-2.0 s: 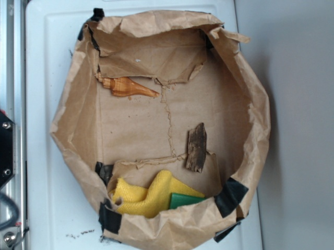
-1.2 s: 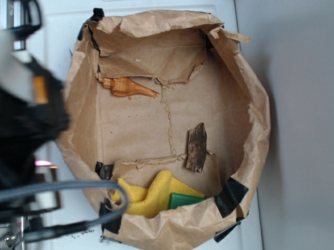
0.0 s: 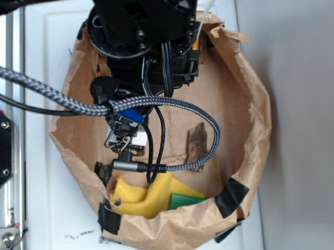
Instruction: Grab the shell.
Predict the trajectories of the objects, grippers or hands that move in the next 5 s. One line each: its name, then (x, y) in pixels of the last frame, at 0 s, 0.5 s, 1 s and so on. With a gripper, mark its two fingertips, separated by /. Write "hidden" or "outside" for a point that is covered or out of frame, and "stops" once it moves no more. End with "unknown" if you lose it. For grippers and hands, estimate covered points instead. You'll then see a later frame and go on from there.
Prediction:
orange spiral seashell: (126, 86) hidden hidden (126, 86) hidden hidden hidden (119, 102) stops
black robot gripper: (144, 63)/(135, 112) (150, 84)/(144, 127) (142, 86)/(136, 128) (127, 66)/(119, 105) (129, 70)/(122, 109) (130, 83)/(122, 116) (129, 94)/(123, 115) (126, 91)/(120, 112) (125, 84)/(118, 114) (123, 81)/(115, 117) (121, 81)/(111, 120)

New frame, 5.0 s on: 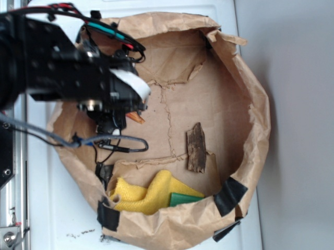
black robot gripper: (121, 81)/(111, 120) (123, 87)/(114, 120) (119, 97)/(113, 116) (112, 86)/(104, 111) (126, 94)/(117, 133) (129, 104)/(120, 148) (118, 91)/(108, 133) (116, 89)/(104, 131) (116, 91)/(103, 131) (114, 100)/(106, 123) (113, 98)/(106, 120)

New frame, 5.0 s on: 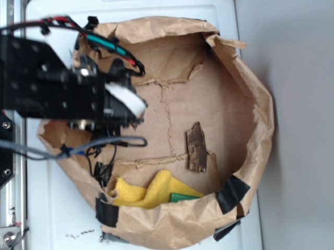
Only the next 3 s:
black robot gripper: (113, 98)/(106, 120) (112, 90)/(103, 124) (115, 94)/(103, 127) (113, 101)/(104, 122) (114, 102)/(105, 122) (115, 102)/(105, 123) (118, 102)/(108, 127)

